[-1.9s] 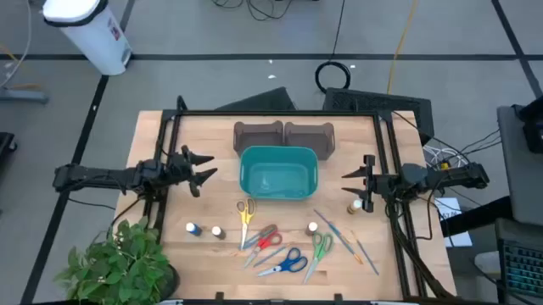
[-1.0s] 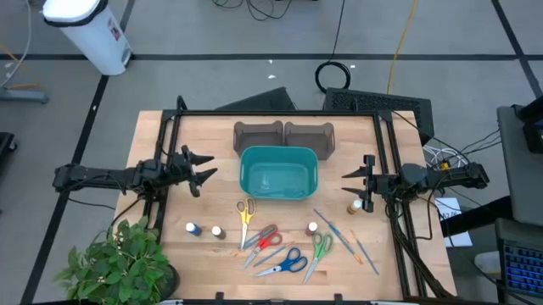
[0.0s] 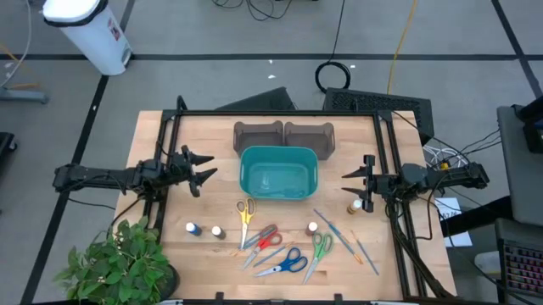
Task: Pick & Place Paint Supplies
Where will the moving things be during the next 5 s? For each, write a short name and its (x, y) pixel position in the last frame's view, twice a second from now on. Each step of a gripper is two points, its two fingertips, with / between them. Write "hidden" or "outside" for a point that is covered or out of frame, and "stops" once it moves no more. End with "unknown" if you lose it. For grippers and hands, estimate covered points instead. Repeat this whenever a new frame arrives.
robot's left gripper: (215, 158)/(218, 169) (215, 158)/(218, 169) (215, 158)/(218, 169) (215, 158)/(218, 169) (208, 149)/(211, 160) (209, 150)/(211, 160) (217, 162)/(218, 177) (221, 185)/(222, 199) (230, 191)/(236, 203) (230, 194)/(238, 203) (221, 189)/(228, 200)

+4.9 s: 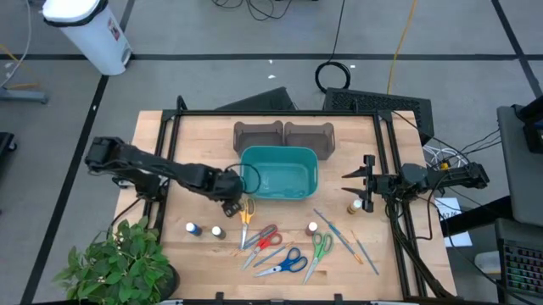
blue paint bottle with white cap: (193, 229) (193, 229) (193, 229) (193, 229) (193, 229) (194, 228) (195, 227) (195, 228) (196, 227) (196, 227) (202, 219)
robot's left gripper: (225, 190)/(232, 200) (190, 204)/(196, 216) (185, 215)/(189, 228) (187, 216)/(190, 230) (189, 216)/(191, 230) (188, 220)/(190, 230) (192, 216)/(195, 227) (191, 217)/(193, 229) (192, 218)/(194, 227) (192, 217)/(194, 227) (198, 213)/(200, 220)

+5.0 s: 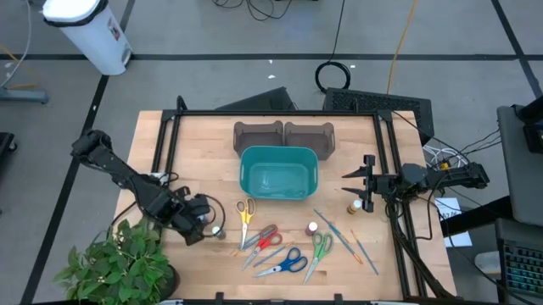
blue paint bottle with white cap: (202, 219) (221, 172) (234, 139) (243, 125) (245, 130) stops
robot's left gripper: (198, 213)/(200, 220) (214, 167)/(218, 174) (232, 117)/(235, 123) (240, 118)/(244, 122) (240, 123)/(244, 127) (239, 127)/(243, 131) (238, 126)/(244, 133) (235, 116)/(244, 125) (240, 131)/(244, 144) (235, 177)/(232, 193) (231, 201)/(228, 217)

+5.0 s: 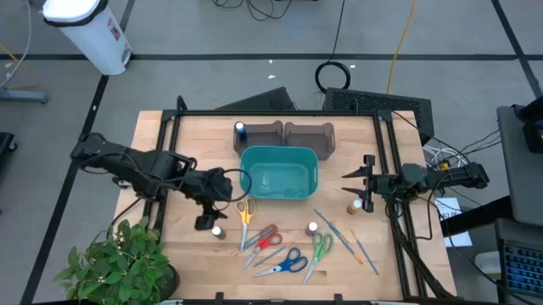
robot's left gripper: (231, 201)/(228, 217) (247, 194)/(244, 211) (244, 160)/(242, 177) (241, 137)/(243, 151) (240, 132)/(243, 145) stops
robot's right gripper: (341, 190)/(341, 180) (341, 190)/(341, 180) (341, 190)/(341, 180) (341, 190)/(341, 180) (364, 205)/(359, 194) (378, 191)/(372, 180) (337, 197)/(331, 178) (357, 187)/(358, 171) (365, 201)/(368, 189) (358, 212)/(360, 201) (346, 217)/(348, 207)

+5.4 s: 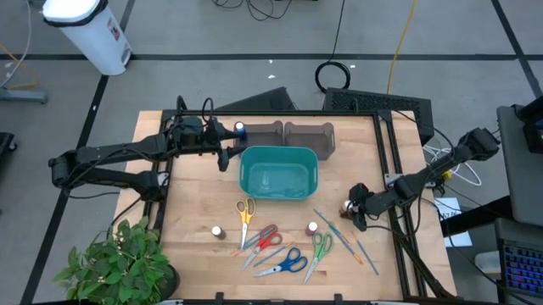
orange paint bottle with white cap: (346, 208) (340, 203) (320, 188) (300, 175) (285, 171) (281, 169) (275, 156) (275, 156) (276, 157) (274, 164) (275, 162)
robot's left gripper: (242, 135)/(246, 148) (243, 134)/(247, 146) (261, 148)/(261, 163) (287, 165)/(286, 180) (288, 166)/(287, 181) (288, 168)/(287, 175) (280, 153)/(278, 160) (280, 153)/(278, 160) (280, 153)/(279, 160) (277, 143)/(276, 158) (272, 146)/(273, 165)
robot's right gripper: (341, 215)/(342, 206) (333, 213)/(333, 208) (319, 187)/(320, 181) (290, 181)/(291, 176) (277, 176)/(278, 170) (275, 182)/(276, 174) (302, 171)/(305, 159) (284, 170)/(287, 156) (272, 168)/(274, 156) (272, 170)/(273, 165) (274, 169)/(275, 164)

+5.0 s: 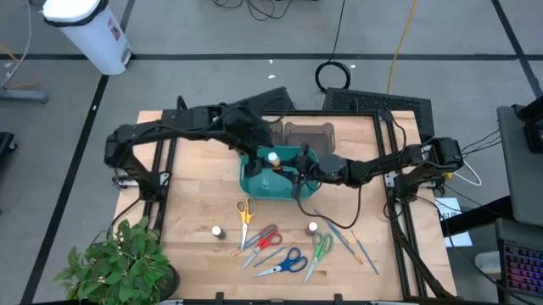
orange paint bottle with white cap: (275, 162) (275, 164) (272, 141) (268, 117) (269, 120) (271, 127) (274, 132) stops
robot's left gripper: (272, 146)/(273, 165) (274, 151)/(275, 166) (275, 154)/(275, 161) (265, 111)/(267, 118) (271, 116)/(274, 121) (273, 119)/(275, 123) (275, 122)/(277, 127) (276, 123)/(278, 128) (273, 127)/(276, 132) (273, 119)/(279, 131) (263, 103)/(271, 117)
robot's right gripper: (274, 169)/(275, 164) (274, 171)/(275, 166) (274, 171)/(276, 164) (295, 169)/(300, 153) (311, 176)/(315, 160) (317, 174)/(321, 158) stops

